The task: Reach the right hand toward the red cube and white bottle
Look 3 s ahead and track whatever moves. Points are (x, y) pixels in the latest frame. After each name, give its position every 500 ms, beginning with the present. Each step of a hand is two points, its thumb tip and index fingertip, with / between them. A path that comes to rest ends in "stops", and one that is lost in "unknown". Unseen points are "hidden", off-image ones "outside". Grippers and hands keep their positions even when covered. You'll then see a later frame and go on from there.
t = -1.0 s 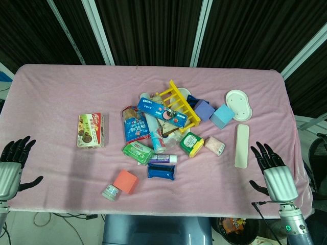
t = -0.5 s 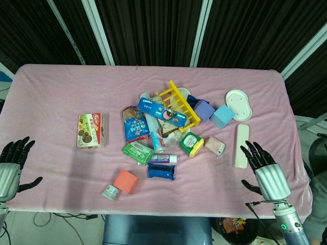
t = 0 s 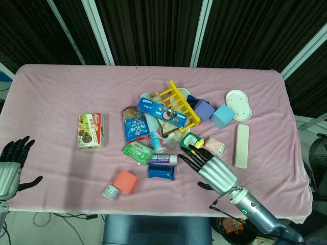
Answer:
red cube: (126, 182) (126, 182) (126, 182) (126, 183) (127, 185) (135, 174) (187, 158)
right robot hand: (198, 183)/(179, 155) (153, 202)/(125, 180) (140, 201)/(110, 183) (135, 196)/(110, 181) (132, 196)/(114, 184) (140, 185)/(122, 171) (189, 169)/(181, 148)

